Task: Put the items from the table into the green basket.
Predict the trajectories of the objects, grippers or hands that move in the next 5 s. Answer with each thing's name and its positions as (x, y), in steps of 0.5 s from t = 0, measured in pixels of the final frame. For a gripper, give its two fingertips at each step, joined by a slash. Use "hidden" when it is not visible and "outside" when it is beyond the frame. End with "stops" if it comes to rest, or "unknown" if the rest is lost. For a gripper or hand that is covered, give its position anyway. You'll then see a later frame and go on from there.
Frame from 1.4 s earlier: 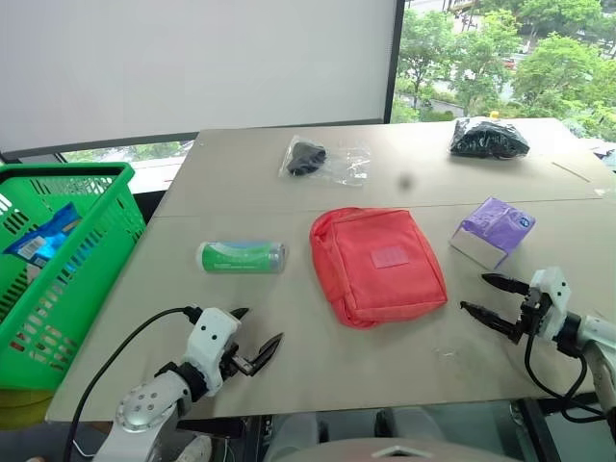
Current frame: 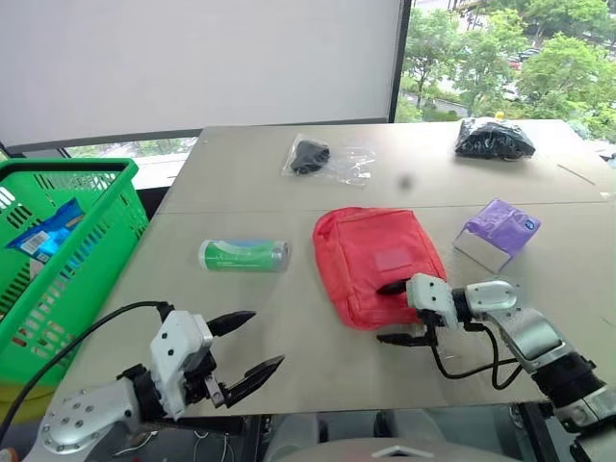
red fabric pouch: (379, 267) (388, 240) (404, 211) (419, 181) (431, 181) (413, 178) (393, 177) (399, 176) (410, 176) (423, 180) (396, 178)
green-labelled plastic roll: (244, 255) (243, 255) (242, 256) (241, 257) (249, 253) (235, 260) (220, 269) (180, 167) hidden (3, 271) hidden
purple tissue pack: (498, 235) (495, 235) (493, 235) (492, 235) (500, 238) (484, 230) (465, 226) (473, 224) (486, 230) (495, 238) (467, 225)
left gripper: (256, 313)/(285, 356) (256, 292)/(288, 330) (256, 268)/(292, 299) (257, 244)/(295, 269) (230, 234)/(256, 267) (232, 240)/(244, 274) (234, 253)/(240, 280) (198, 149)/(206, 162) outside outside (251, 183)/(277, 218)
right gripper: (376, 292)/(376, 337) (379, 250)/(373, 288) (386, 213)/(374, 242) (394, 176)/(375, 195) (381, 208)/(372, 249) (382, 225)/(373, 268) (386, 221)/(373, 263) (361, 190)/(346, 234) (337, 165)/(324, 210) (363, 172)/(348, 215) (453, 197)/(429, 227)

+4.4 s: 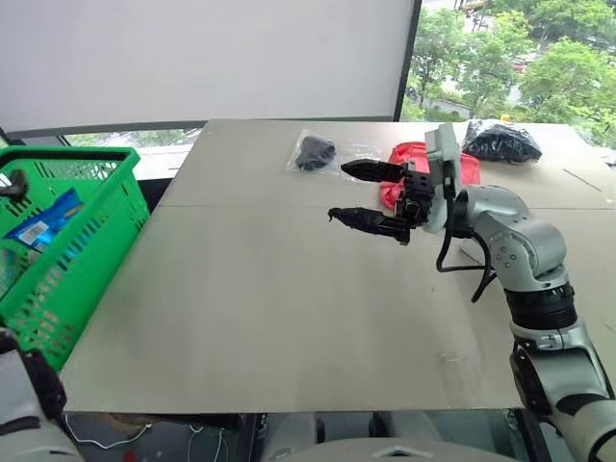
red fabric pouch: (429, 181) (396, 177) (396, 179) (399, 180) (402, 180) (399, 180) (396, 179) (396, 179) (399, 180) (411, 180) (429, 182)
green-labelled plastic roll: (3, 271) hidden hidden hidden hidden hidden hidden hidden hidden hidden (9, 283)
purple tissue pack: (502, 241) (467, 226) (467, 222) (439, 194) (390, 150) (364, 132) (357, 135) (362, 148) (345, 134) (170, 134) (0, 162)
left gripper: outside (248, 179)/(274, 215) (263, 198)/(287, 234) (278, 199)/(305, 223) (296, 183)/(319, 193) (302, 170)/(322, 175) (301, 165)/(322, 167) (313, 167)/(327, 170) (303, 151)/(314, 154) outside outside
right gripper: (341, 167)/(328, 212) (452, 195)/(426, 227) (458, 204)/(439, 228) (436, 182)/(424, 195) (413, 131)/(403, 135) (406, 110)/(398, 109) (405, 113)/(399, 111) (408, 122)/(401, 121) (411, 140)/(406, 152) (387, 157)/(384, 188) (361, 170)/(358, 216)

